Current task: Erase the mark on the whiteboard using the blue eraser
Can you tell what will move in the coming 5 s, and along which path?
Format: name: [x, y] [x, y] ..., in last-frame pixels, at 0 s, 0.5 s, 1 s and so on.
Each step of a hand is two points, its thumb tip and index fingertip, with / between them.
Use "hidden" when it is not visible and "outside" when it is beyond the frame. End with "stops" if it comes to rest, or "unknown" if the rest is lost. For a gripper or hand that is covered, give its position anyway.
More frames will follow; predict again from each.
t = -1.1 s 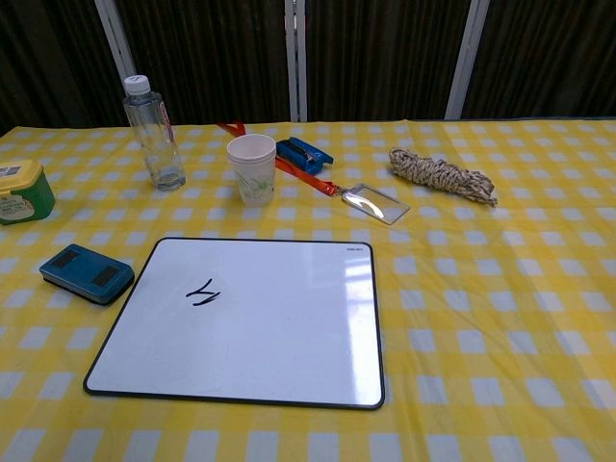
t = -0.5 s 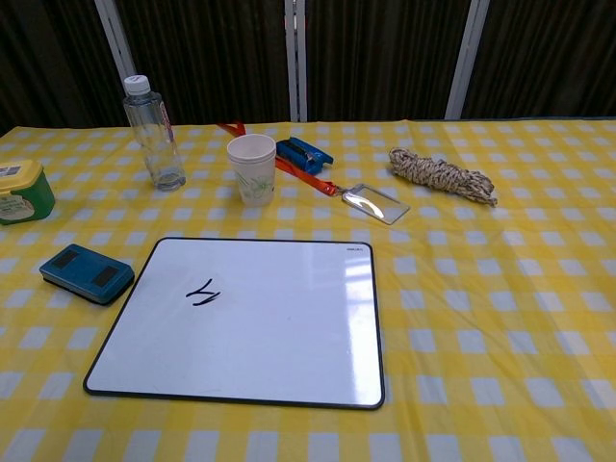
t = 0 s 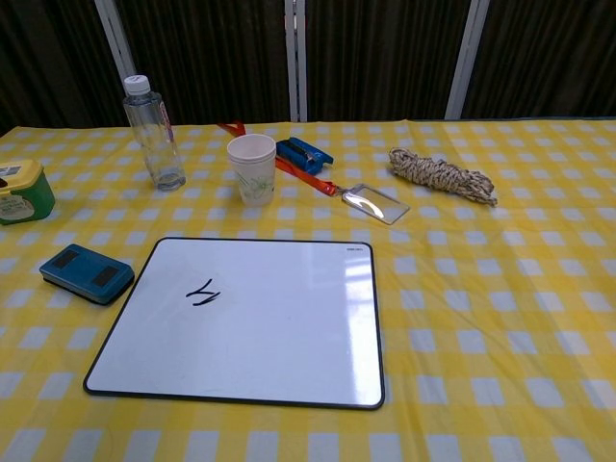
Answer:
blue whiteboard eraser: [87, 274] [87, 274] [87, 274] [97, 260] [113, 237] [183, 254] [250, 297] [217, 290] [182, 273] [248, 301] [231, 294]
silver and black robot hand: [0, 260]/[7, 185] [35, 284]/[87, 223] [69, 297]/[119, 244] [88, 285]/[130, 237] [108, 255]/[140, 218] [178, 273]/[209, 235] [244, 318]/[277, 276] [212, 309]/[242, 269] [178, 290]/[208, 253] [246, 320]/[276, 280] [232, 312]/[260, 274]

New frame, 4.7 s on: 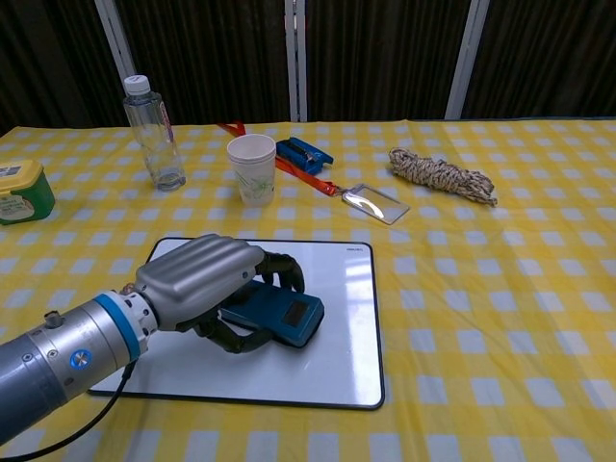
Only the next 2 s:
blue whiteboard eraser: [271, 314] [204, 280] [106, 238] [77, 252] [54, 264]
silver and black robot hand: [272, 333]/[301, 293] [205, 297]/[232, 261] [105, 254]/[130, 218] [73, 270]/[102, 213] [48, 282]/[79, 210]

